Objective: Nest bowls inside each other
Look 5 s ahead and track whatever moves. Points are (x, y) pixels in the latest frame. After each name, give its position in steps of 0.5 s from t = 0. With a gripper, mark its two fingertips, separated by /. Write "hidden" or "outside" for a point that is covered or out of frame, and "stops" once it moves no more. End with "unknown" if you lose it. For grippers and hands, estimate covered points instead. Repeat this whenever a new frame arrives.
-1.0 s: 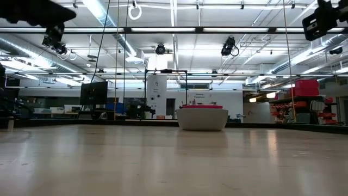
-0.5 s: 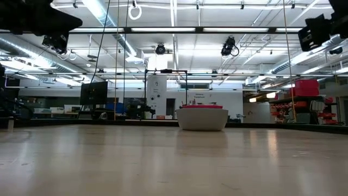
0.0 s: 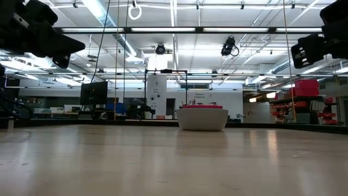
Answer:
robot's left gripper: (85, 47)/(85, 46) (85, 53)/(85, 52) (85, 53)/(84, 53) (83, 52)/(83, 52) (85, 53)/(84, 52) (90, 61)/(90, 60) (97, 67)/(96, 67) (98, 77)/(98, 76) (98, 73)/(98, 72) (95, 55)/(95, 55) (94, 57)/(94, 56)
robot's right gripper: (321, 32)/(299, 43) (324, 43)/(304, 51) outside/(328, 20) (343, 37)/(323, 43) (342, 45)/(322, 52) (289, 68)/(280, 70) (279, 62)/(271, 63) (289, 46)/(276, 50) (287, 66)/(272, 70) (288, 62)/(272, 67) (292, 53)/(273, 59)

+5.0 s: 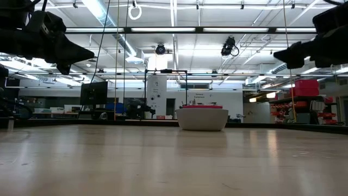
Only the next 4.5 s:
robot's right gripper: (292, 53)/(273, 59) (298, 40)/(280, 45) (287, 45)/(274, 49) (282, 48)/(273, 50) stops

